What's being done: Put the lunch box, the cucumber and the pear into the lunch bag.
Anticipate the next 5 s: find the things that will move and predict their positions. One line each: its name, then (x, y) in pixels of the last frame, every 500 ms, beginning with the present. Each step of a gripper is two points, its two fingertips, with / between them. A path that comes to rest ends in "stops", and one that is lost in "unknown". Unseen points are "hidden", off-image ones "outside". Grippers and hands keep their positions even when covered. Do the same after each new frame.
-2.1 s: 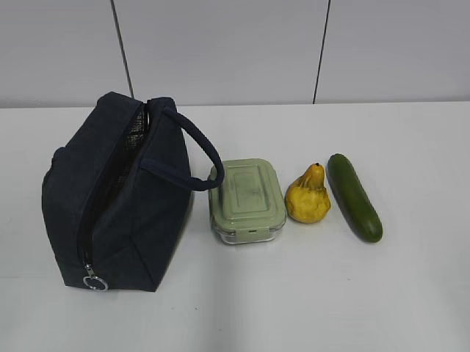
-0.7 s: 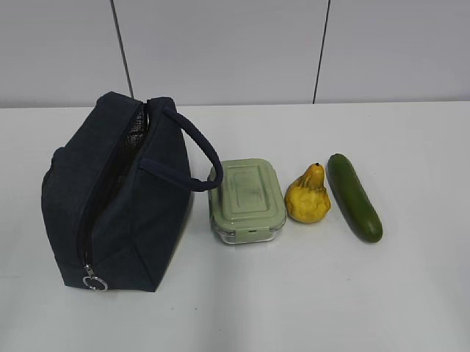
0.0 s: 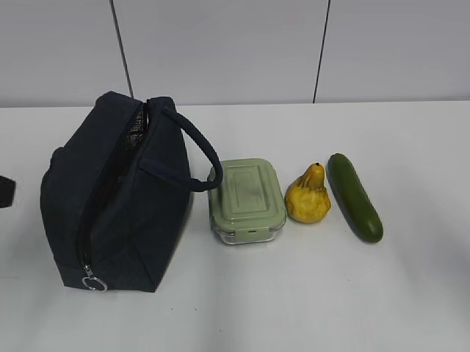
green cucumber: (355, 197) (355, 197) (355, 197) (355, 197) (355, 197) (355, 197) (358, 187) (326, 127) (180, 52) (90, 75) (119, 127)
robot's left gripper: outside/(13, 192) (41, 176)/(60, 178) (63, 192)/(80, 193) (78, 201)/(79, 201) stops
robot's right gripper: outside (412, 168)/(450, 162) (383, 154)/(418, 148) (370, 154)/(403, 149) (340, 142)/(369, 139) (332, 173)/(359, 169) (336, 188)/(358, 185) (315, 100)/(336, 101) outside/(146, 3) (67, 73)/(90, 71) (104, 127)/(126, 119)

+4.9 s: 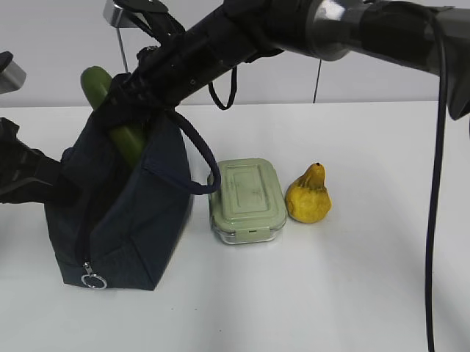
green cucumber: (116, 119) (134, 169) (134, 169) (134, 169) (134, 169) (134, 169) (134, 169) hidden hidden hidden hidden
yellow pear: (308, 197) (308, 197) (308, 197) (308, 197) (308, 197) (266, 125) (133, 56) (101, 145) (132, 180) hidden hidden
robot's right gripper: (102, 122)/(122, 114) (151, 93)/(177, 87) (291, 108)/(315, 100) (306, 152)/(329, 143) (296, 182)/(318, 175) (302, 163)/(310, 161) (139, 25)/(147, 27) (125, 145)/(132, 142) (124, 136)/(146, 124) (248, 107)/(272, 107) (277, 167)/(296, 177)

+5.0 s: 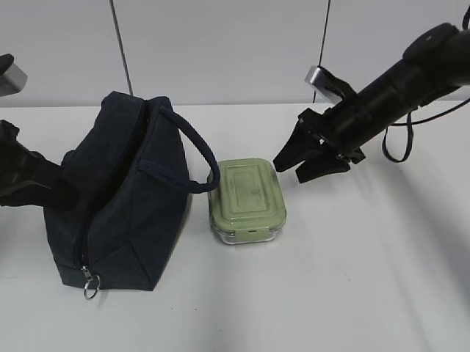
green-lidded lunch box: (247, 200) (247, 200) (247, 200) (246, 200) (245, 199) (241, 169) (162, 78) (148, 117) (176, 161) (147, 164) (129, 184)
robot's right gripper: (277, 167)/(296, 177) (263, 178)/(279, 191) (263, 178)/(279, 190) (258, 181)/(274, 192) (254, 196)/(267, 207) (276, 152)/(287, 160) (205, 28)/(219, 40) (129, 86)/(149, 87) (186, 149)/(205, 146) (138, 150)/(159, 154) (112, 132)/(145, 137)

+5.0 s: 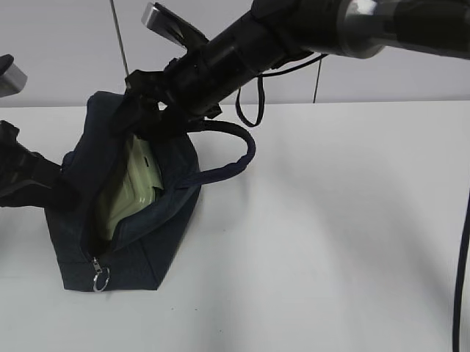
dark blue lunch bag: (123, 192) (123, 192) (123, 192) (135, 187) (183, 185) (215, 189) (220, 196) stops
green-lidded lunch box: (128, 186) (128, 186) (128, 187) (141, 186) (187, 187) (217, 191) (218, 196) hidden hidden hidden hidden
robot's left gripper: (78, 202)/(78, 202) (78, 202)/(78, 202) (78, 202)/(78, 202) (82, 195)/(82, 195) (120, 176)/(120, 176) (168, 189)/(168, 189) (162, 185)/(179, 186) (130, 109)/(151, 110) (120, 140)/(145, 148) (128, 162)/(153, 175) (130, 165)/(153, 177)
robot's right gripper: (111, 131)/(145, 136) (160, 137)/(191, 137) (169, 176)/(194, 174) (196, 159)/(196, 158) (242, 146)/(242, 146) (274, 175)/(274, 175) (257, 163)/(275, 159) (275, 95)/(291, 90) (296, 176)/(311, 165) (263, 260)/(276, 245) (243, 313)/(251, 295)

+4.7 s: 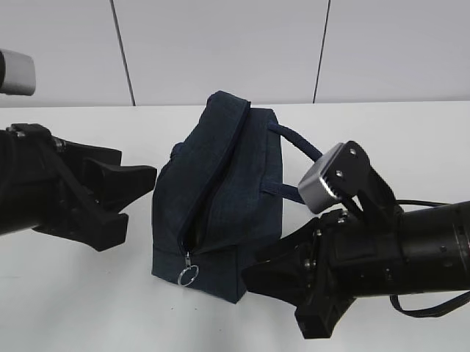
robot's right gripper: (246, 281)/(257, 265) (244, 321)/(253, 303) (246, 320)/(254, 302) (238, 296)/(248, 280) (257, 309)/(269, 288) (226, 328)/(240, 309) (204, 325)/(230, 293) (177, 314)/(204, 285) (172, 303)/(200, 278) (172, 303)/(199, 280) (175, 301)/(197, 282)

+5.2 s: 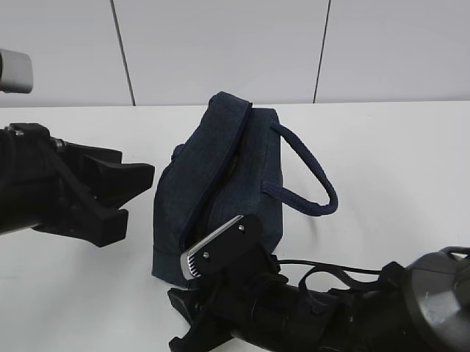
dark blue lunch bag: (223, 198) (223, 198) (224, 198) (224, 198) (223, 198) (226, 198) (221, 202) (214, 205) stops
robot's left gripper: (129, 164)/(152, 175) (129, 164)/(152, 175) (129, 164)/(152, 175) (129, 164)/(152, 175) (129, 164)/(152, 175) (129, 165)/(152, 176) (117, 215)/(137, 234) (142, 244)/(157, 270) (155, 241)/(172, 264) (172, 253)/(173, 254) (172, 252)/(172, 253)
robot's right gripper: (174, 302)/(196, 283) (175, 301)/(197, 282) (184, 291)/(196, 282) (196, 282)/(197, 281) (195, 295)/(195, 294) (194, 262)/(194, 262) (188, 243)/(188, 243) (175, 224)/(175, 224) (175, 226)/(176, 225) (170, 216)/(171, 216) (228, 139)/(229, 139)

